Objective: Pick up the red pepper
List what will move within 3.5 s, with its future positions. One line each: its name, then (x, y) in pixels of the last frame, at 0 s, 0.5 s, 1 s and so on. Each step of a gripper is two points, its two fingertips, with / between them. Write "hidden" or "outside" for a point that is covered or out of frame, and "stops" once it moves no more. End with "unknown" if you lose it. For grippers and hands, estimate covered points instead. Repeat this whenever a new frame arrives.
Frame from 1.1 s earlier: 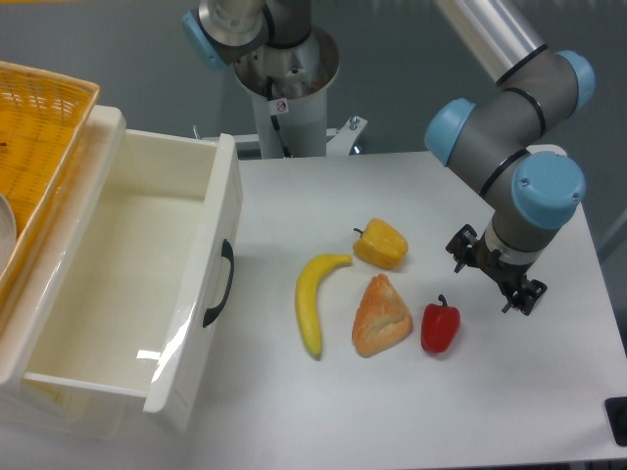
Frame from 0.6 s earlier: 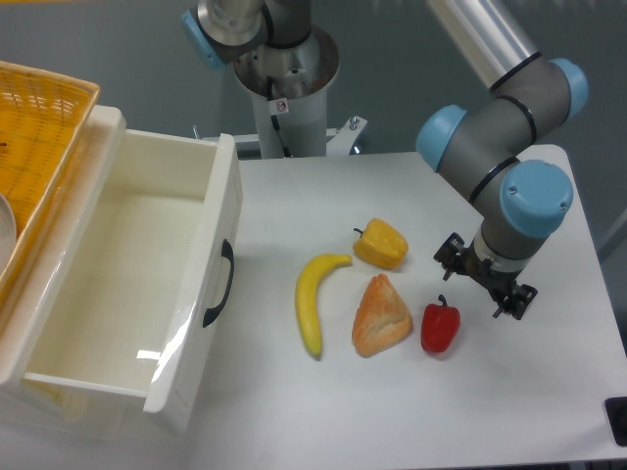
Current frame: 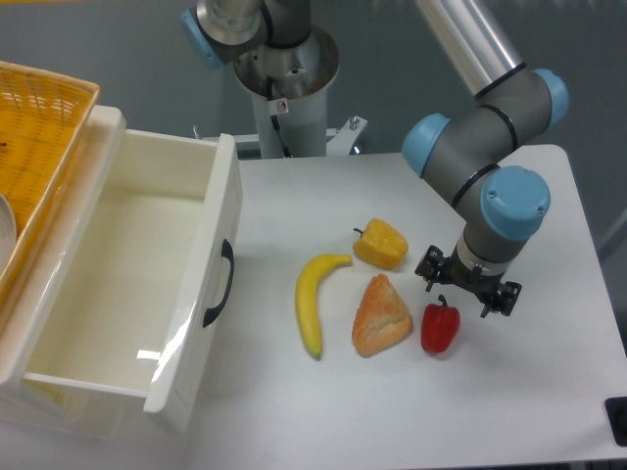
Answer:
gripper: (482, 310)/(432, 287) (478, 318)/(427, 300) (478, 326)/(427, 310) (475, 333)/(424, 316) (471, 333)/(421, 316) (468, 335)/(421, 318) (453, 332)/(431, 325) (451, 328)/(444, 325)

